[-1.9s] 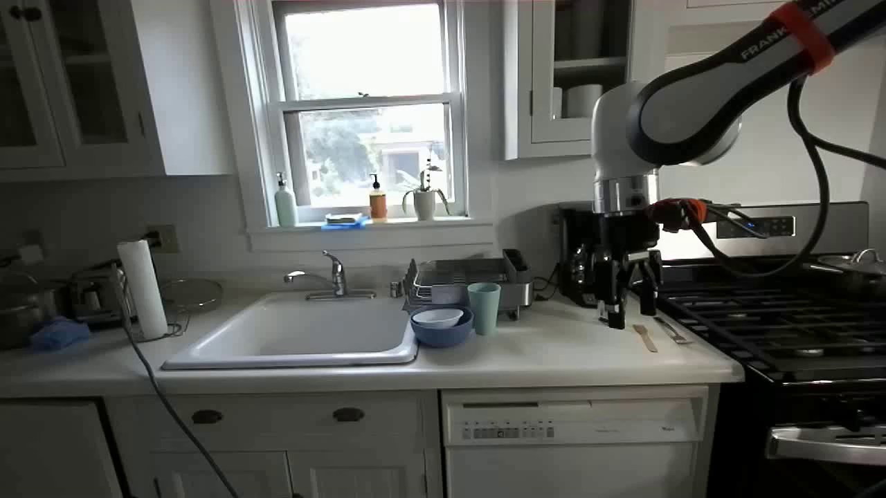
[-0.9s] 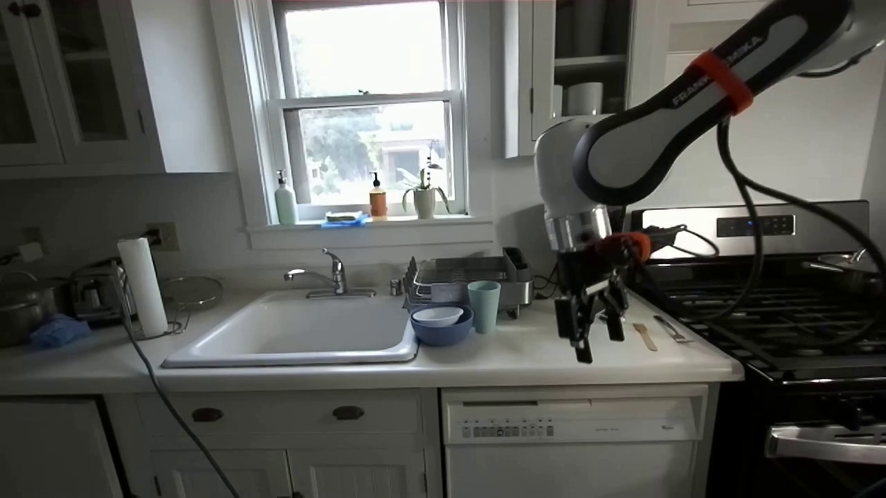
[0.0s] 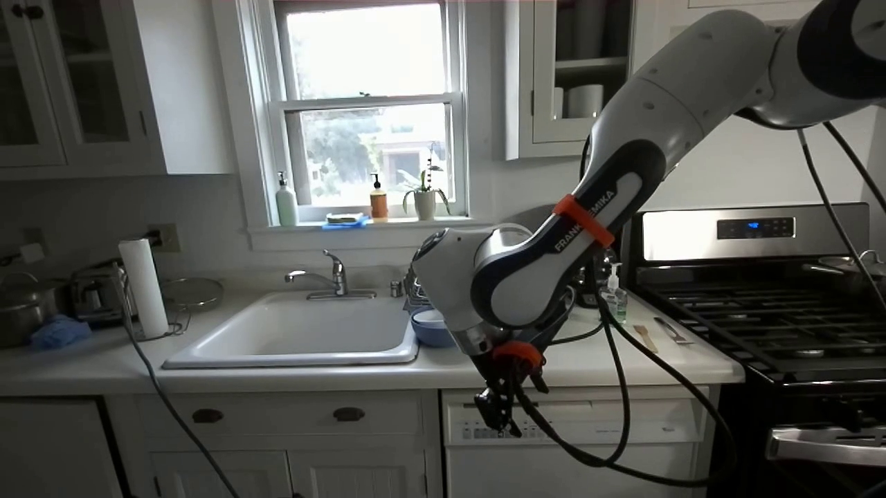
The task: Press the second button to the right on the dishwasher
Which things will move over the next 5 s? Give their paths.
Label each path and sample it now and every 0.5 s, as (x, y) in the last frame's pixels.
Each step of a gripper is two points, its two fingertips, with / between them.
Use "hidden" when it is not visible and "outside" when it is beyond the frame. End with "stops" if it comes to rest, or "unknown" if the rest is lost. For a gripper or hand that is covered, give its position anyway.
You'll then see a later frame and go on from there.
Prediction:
gripper: (541, 389)/(515, 429) (540, 386)/(515, 424) (559, 393)/(540, 430) (565, 425)/(559, 444) (559, 434)/(559, 435) (558, 436)/(558, 436) (558, 438)/(558, 438) (554, 445)/(554, 445) (546, 441)/(546, 441) (543, 437)/(543, 437) (539, 436)/(539, 436)

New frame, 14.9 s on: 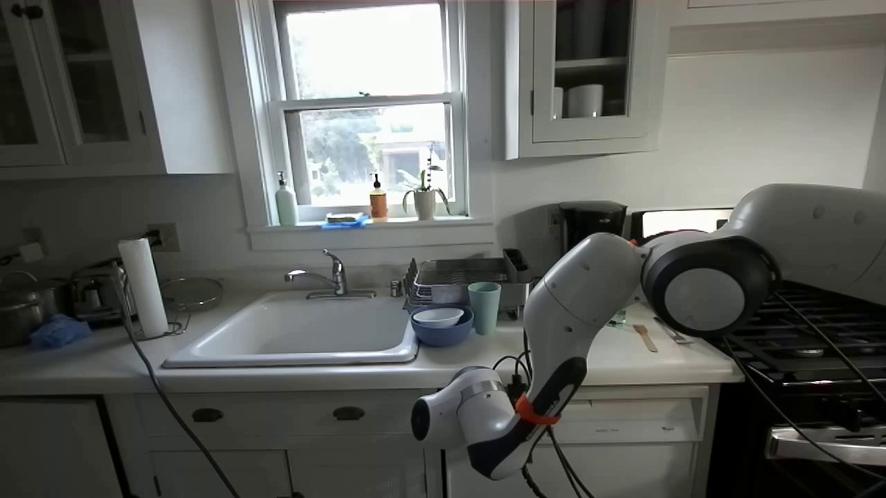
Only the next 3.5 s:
gripper: (534, 433)/(534, 433) (532, 431)/(532, 432) (531, 432)/(531, 432) (525, 439)/(525, 439) (524, 451)/(524, 451) (524, 486)/(524, 487) (525, 459)/(525, 459) (549, 400)/(549, 401)

